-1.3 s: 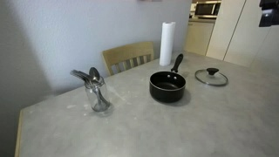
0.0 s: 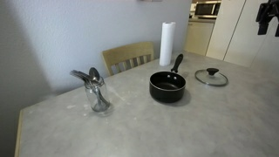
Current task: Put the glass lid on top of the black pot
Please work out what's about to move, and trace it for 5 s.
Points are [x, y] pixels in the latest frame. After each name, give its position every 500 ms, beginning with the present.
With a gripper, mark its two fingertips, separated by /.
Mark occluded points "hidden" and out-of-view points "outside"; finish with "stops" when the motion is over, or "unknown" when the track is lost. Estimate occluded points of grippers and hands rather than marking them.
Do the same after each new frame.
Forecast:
glass lid: [211, 77] [211, 77] [211, 77] [211, 77] [211, 77] [211, 77] [211, 77] [211, 77] [211, 77] [211, 76] [210, 68]
gripper: [262, 34]/outside [258, 33]/[275, 35] [236, 38]/[243, 44] [229, 51]/[236, 57] [226, 51]/[231, 58] [214, 60]/[217, 68] [207, 65]/[210, 72] [210, 67]/[213, 74] [212, 72]/[213, 75] [211, 72]/[213, 75] [212, 63]/[212, 66]

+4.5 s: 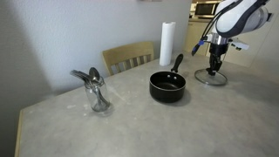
glass lid: [211, 77] [210, 69] [209, 58] [200, 55] [192, 53] [178, 59] [168, 72] [164, 77] [165, 78] [162, 80] [160, 81]
black pot: [168, 85] [168, 85] [168, 85] [168, 85] [168, 85] [168, 85] [168, 85] [165, 85] [165, 85] [162, 86] [161, 87]
gripper: [211, 72]/[213, 75] [212, 64]/[212, 67] [211, 53]/[210, 56] [201, 50]/[199, 53] [194, 47]/[192, 50] [180, 52]/[177, 55] [170, 66]/[166, 69] [166, 71]/[161, 74] [168, 73]/[161, 76] [166, 75]/[159, 78] [164, 75]/[157, 77]

